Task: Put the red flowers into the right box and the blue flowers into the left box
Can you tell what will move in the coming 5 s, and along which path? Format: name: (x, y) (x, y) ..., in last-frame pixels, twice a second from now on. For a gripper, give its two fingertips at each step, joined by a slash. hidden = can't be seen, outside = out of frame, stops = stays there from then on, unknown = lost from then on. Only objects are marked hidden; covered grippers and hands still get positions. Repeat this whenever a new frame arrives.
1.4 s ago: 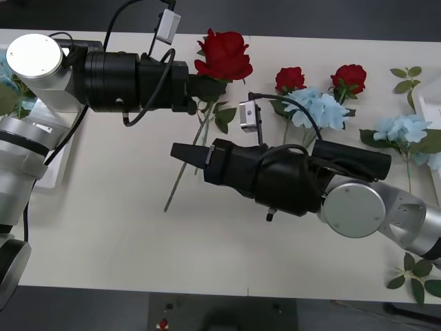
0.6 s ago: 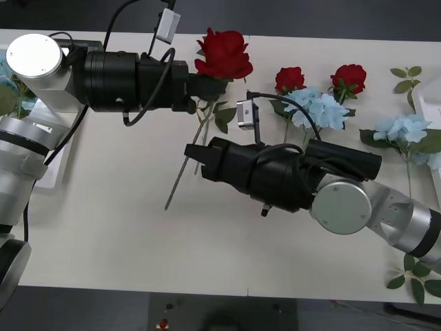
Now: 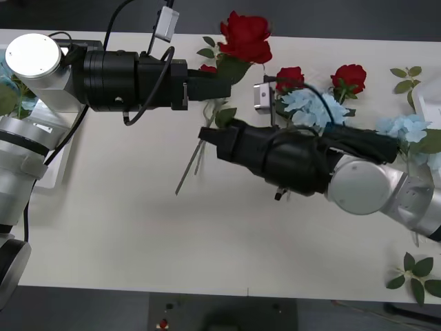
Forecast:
robot's left gripper: (229, 87)/(221, 78) (217, 78)/(212, 71) (128, 69)/(121, 64) (67, 83)/(44, 90) (122, 95)/(93, 99) (188, 88)/(155, 93) (214, 96)/(179, 97) (218, 108)/(185, 108) (214, 115)/(182, 112) (218, 122)/(187, 116) (211, 121)/(203, 119)
robot's right gripper: (199, 131)/(200, 132) (262, 86)/(262, 87) (386, 65)/(386, 65) outside outside outside outside outside outside (426, 162)/outside (407, 171)/outside

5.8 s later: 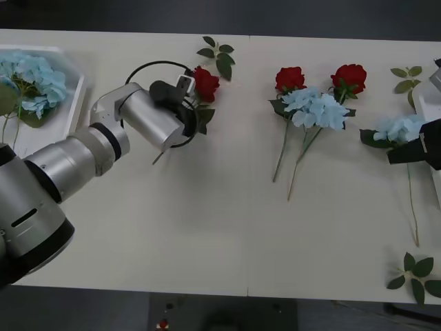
red rose: (193, 107) (175, 107) (170, 113) (168, 124) (167, 126) (167, 126) (168, 127) (168, 127) (167, 127) (159, 126) (157, 127)
robot's left gripper: (186, 119)/(186, 119) (171, 114)/(171, 114) (157, 121)/(156, 121) (173, 126)/(143, 117) (163, 112)/(129, 100) (156, 105)/(124, 98) (174, 110)/(143, 102) (177, 120)/(147, 109) (179, 125)/(149, 113) (164, 120)/(159, 117) (162, 119)/(161, 118)
robot's right gripper: (393, 156)/(428, 152) (377, 125)/(408, 123) (364, 98)/(389, 105) (357, 75)/(377, 90) (353, 76)/(373, 91) (351, 76)/(370, 94) (352, 85)/(370, 101) (352, 85)/(370, 102) (351, 86)/(369, 103) (351, 92)/(369, 109) (351, 92)/(369, 109)

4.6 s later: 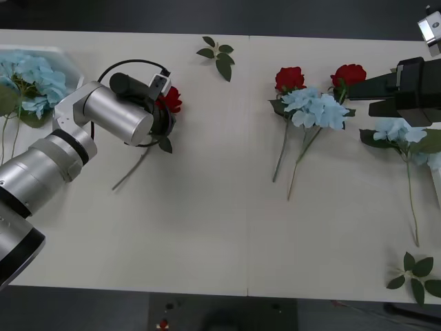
red rose: (157, 126) (157, 127) (158, 127) (156, 127) (155, 125) (155, 110) (152, 75) (149, 55) (191, 56) (232, 61) (232, 61)
robot's left gripper: (162, 119)/(161, 118) (162, 119)/(161, 118) (165, 121)/(150, 114) (162, 121)/(153, 116) (158, 119)/(158, 119) (153, 111)/(153, 111) (161, 71)/(160, 71) (168, 37)/(168, 37) (204, 16)/(204, 16) (250, 33)/(250, 33) (250, 34)/(250, 34)
robot's right gripper: (351, 92)/(369, 109) (351, 92)/(368, 109) (350, 92)/(367, 109) (349, 90)/(368, 110) (349, 92)/(368, 108) (349, 92)/(368, 109) (347, 90)/(365, 109) (348, 58)/(354, 90) (311, 100)/(314, 128) (252, 144)/(267, 150) (209, 118)/(228, 124)

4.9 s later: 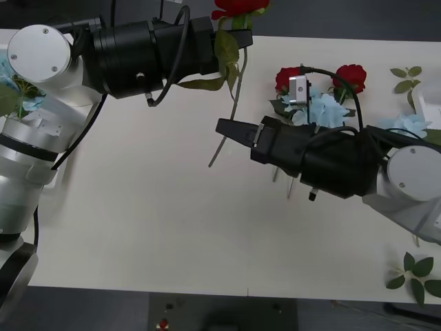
red rose: (232, 61) (231, 63) (230, 65) (258, 58) (301, 41) (351, 34) hidden hidden hidden hidden hidden
robot's left gripper: (250, 34)/(250, 34) (250, 34)/(250, 34) (250, 33)/(250, 33) (257, 31)/(244, 34) (260, 31)/(242, 34) (212, 36)/(201, 35) (140, 74)/(129, 68) (131, 132)/(125, 111) (160, 184)/(154, 150) (147, 224)/(156, 173) (131, 279)/(150, 225)
robot's right gripper: (219, 122)/(237, 127) (213, 111)/(222, 115) (211, 108)/(212, 109) (214, 104)/(215, 105) (276, 75)/(276, 76) (375, 70)/(376, 70) outside outside outside outside outside

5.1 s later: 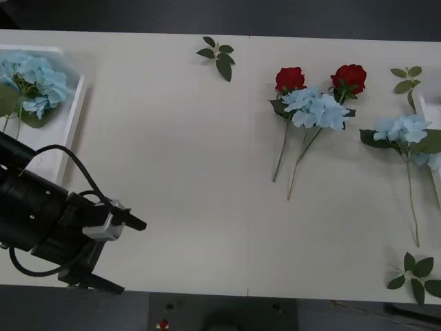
blue hydrangea: (407, 153) (407, 153) (407, 153) (407, 153) (406, 153) (402, 152) (396, 138) (411, 47) (314, 33) (293, 29) (272, 24)
robot's left gripper: (123, 287)/(143, 231) (171, 212)/(168, 160) (176, 168)/(166, 122) (200, 145)/(190, 105) (198, 167)/(195, 125) (201, 170)/(198, 129) stops
robot's right gripper: outside (389, 166)/(414, 174) (394, 175)/(423, 184) (391, 175)/(421, 185) (380, 179)/(405, 185) (395, 179)/(395, 179) (393, 162)/(393, 162) (405, 72)/(406, 72) (298, 55)/(298, 55) (245, 50)/(245, 50) (249, 38)/(249, 38)

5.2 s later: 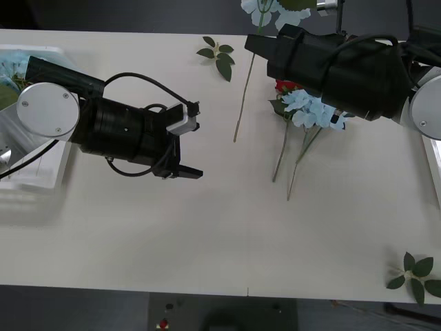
blue hydrangea: (264, 22) (263, 22) (254, 37) (237, 36) (232, 37) (232, 37) (225, 39) (175, 37) (101, 30) (18, 15) (21, 40)
robot's left gripper: (200, 171)/(198, 130) (201, 188)/(198, 148) (216, 169)/(210, 136) (240, 136)/(226, 110) (240, 125)/(237, 120) (238, 122)/(238, 122) (228, 122)/(228, 122) (191, 122)/(191, 122) (86, 97)/(86, 97) (7, 68)/(7, 68) (0, 101)/outside
robot's right gripper: (249, 38)/(249, 38) (249, 38)/(249, 38) (235, 61)/(235, 61) (218, 60)/(218, 60) (212, 60)/(212, 61) (209, 60)/(215, 61) (198, 57)/(224, 63) (208, 56)/(233, 62) (319, 31)/(329, 60) (369, 3)/(383, 53) (339, 26)/(358, 69)

